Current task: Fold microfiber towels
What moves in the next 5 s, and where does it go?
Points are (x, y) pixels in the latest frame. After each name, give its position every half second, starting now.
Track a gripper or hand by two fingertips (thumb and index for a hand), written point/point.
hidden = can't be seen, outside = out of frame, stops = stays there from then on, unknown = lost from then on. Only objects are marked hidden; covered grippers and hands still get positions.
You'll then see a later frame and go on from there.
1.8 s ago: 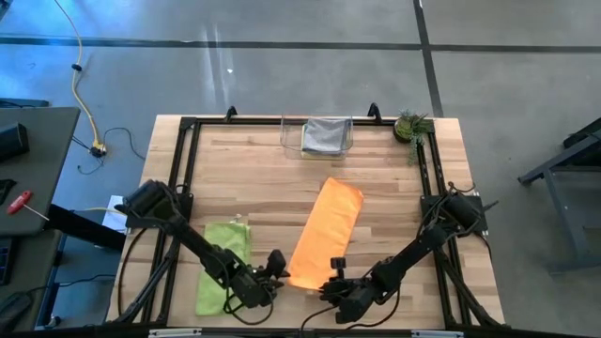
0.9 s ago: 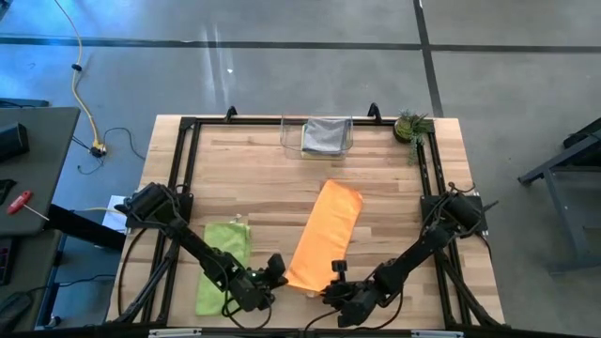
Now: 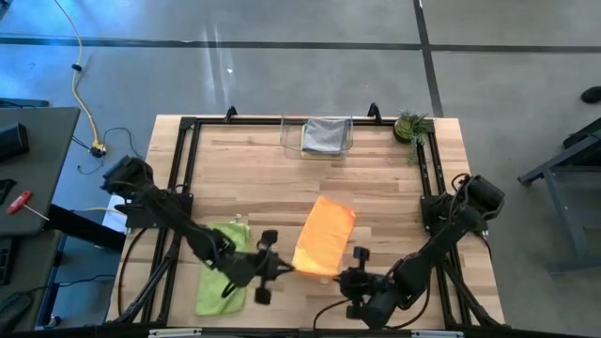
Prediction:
orange microfiber towel: (324, 239) (326, 235) (325, 230) (326, 228) (328, 228) (329, 228) (325, 228) (317, 229) stops
human hand on the right: outside outside outside outside outside outside outside (544, 19)/(537, 20) (521, 30)/(515, 31) (515, 26)/(508, 27) (515, 29)/(509, 30)
robot's left gripper: (294, 271)/(294, 271) (311, 225)/(311, 225) (315, 209)/(315, 209) (303, 205)/(305, 214) (301, 241)/(301, 244) (304, 247)/(304, 247) (295, 246)/(295, 246) (287, 235)/(287, 235) (287, 234)/(287, 234) (285, 235)/(285, 235) (279, 236)/(279, 236)
robot's right gripper: (335, 280)/(335, 280) (346, 236)/(346, 236) (348, 222)/(348, 222) (349, 219)/(349, 218) (344, 218)/(344, 218) (348, 215)/(351, 208) (345, 214)/(345, 213) (322, 215)/(326, 208) (325, 211)/(329, 205) (331, 209)/(331, 208) (330, 209)/(334, 204)

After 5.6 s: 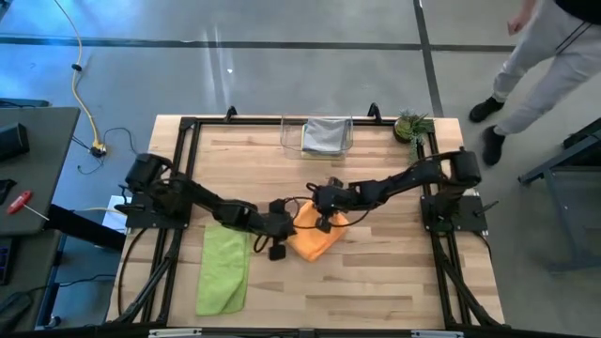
robot's left gripper: (297, 234)/(297, 234) (290, 233)/(290, 233) (291, 232)/(291, 232) (282, 225)/(282, 225) (290, 244)/(290, 244) (287, 224)/(287, 224) (302, 243)/(302, 243) (295, 254)/(295, 254) (297, 250)/(296, 259) (298, 247)/(296, 257) (310, 228)/(310, 230)
robot's right gripper: (314, 208)/(314, 207) (316, 198)/(316, 198) (318, 216)/(318, 216) (332, 228)/(332, 228) (338, 214)/(338, 214) (330, 212)/(330, 212) (335, 207)/(335, 207) (347, 247)/(346, 243) (348, 250)/(344, 238) (346, 245)/(343, 238) (345, 246)/(345, 246)

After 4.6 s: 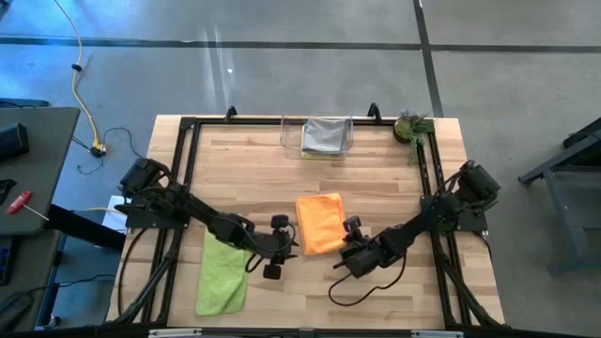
orange microfiber towel: (322, 223) (325, 227) (326, 229) (323, 240) (322, 240) (321, 233) stops
robot's left gripper: (298, 247)/(297, 256) (313, 224)/(313, 225) (311, 227)/(311, 227) (309, 226)/(309, 226) (307, 227)/(306, 227) (306, 228)/(306, 229) (298, 231)/(297, 240) (308, 234)/(308, 247) (316, 236)/(317, 252) (315, 234)/(317, 246) (307, 230)/(307, 231)
robot's right gripper: (345, 244)/(343, 239) (345, 247)/(344, 247) (344, 247)/(344, 247) (345, 246)/(345, 246) (341, 241)/(341, 241) (335, 222)/(335, 222) (333, 218)/(333, 218) stops

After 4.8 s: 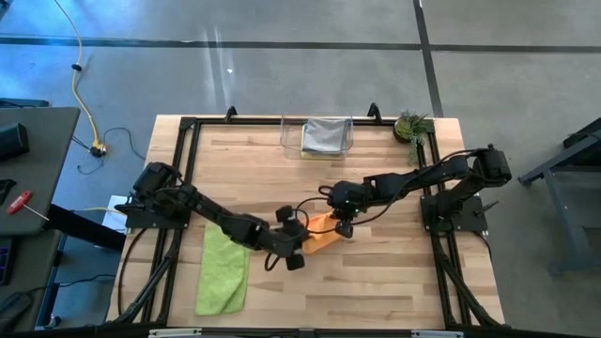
orange microfiber towel: (321, 231) (320, 229) (320, 226) (319, 224) (318, 223) (318, 223) stops
robot's left gripper: (311, 234)/(311, 236) (302, 226)/(303, 226) (299, 223)/(299, 223) (299, 223)/(300, 223) (288, 220)/(291, 227) (306, 222)/(306, 223) (307, 218)/(307, 218) (300, 212)/(300, 212) (306, 220)/(306, 220) stops
robot's right gripper: (331, 218)/(331, 218) (332, 213)/(332, 212) (329, 213)/(330, 207) (326, 216)/(326, 216) (327, 213)/(327, 213) (326, 213)/(326, 213) (325, 212)/(325, 212) (329, 209)/(329, 209) (329, 209)/(329, 209) (331, 216)/(331, 211) (333, 235)/(331, 218)

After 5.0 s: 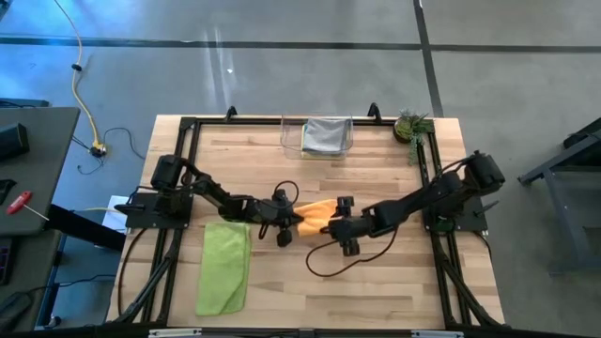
orange microfiber towel: (317, 218) (317, 218) (316, 219) (317, 209) (319, 160) (320, 137) (322, 130) (324, 129) (326, 131) stops
robot's left gripper: (303, 219)/(303, 219) (303, 219)/(303, 219) (304, 218)/(304, 218) (294, 201)/(294, 201) (284, 188)/(284, 188) (282, 178)/(282, 178) (279, 167)/(279, 167) stops
robot's right gripper: (333, 235)/(331, 218) (330, 231)/(328, 217) (329, 225)/(329, 224) (329, 213)/(329, 213) (329, 166)/(329, 166) (328, 124)/(328, 124) (327, 116)/(327, 116) (332, 132)/(332, 132) (334, 142)/(335, 133) (318, 134)/(320, 129) (318, 135)/(318, 135)

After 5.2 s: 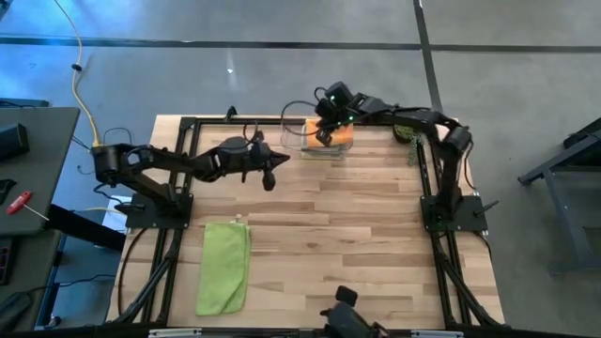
robot's left gripper: (288, 158)/(288, 158) (312, 136)/(312, 136) (313, 132)/(313, 132) (309, 127)/(309, 127) (316, 128)/(316, 128) (314, 128)/(314, 128) (310, 127)/(310, 127) (307, 120)/(307, 120) (289, 154)/(289, 154) (269, 197)/(269, 197) (249, 244)/(249, 244)
robot's right gripper: (316, 129)/(316, 129) (332, 129)/(332, 129) (336, 130)/(336, 130) (338, 139)/(338, 139) (336, 142)/(336, 142) (330, 131)/(330, 131) (328, 134)/(328, 134) (328, 127)/(328, 127) (327, 132)/(327, 132) (326, 161)/(326, 161) (322, 187)/(322, 187)

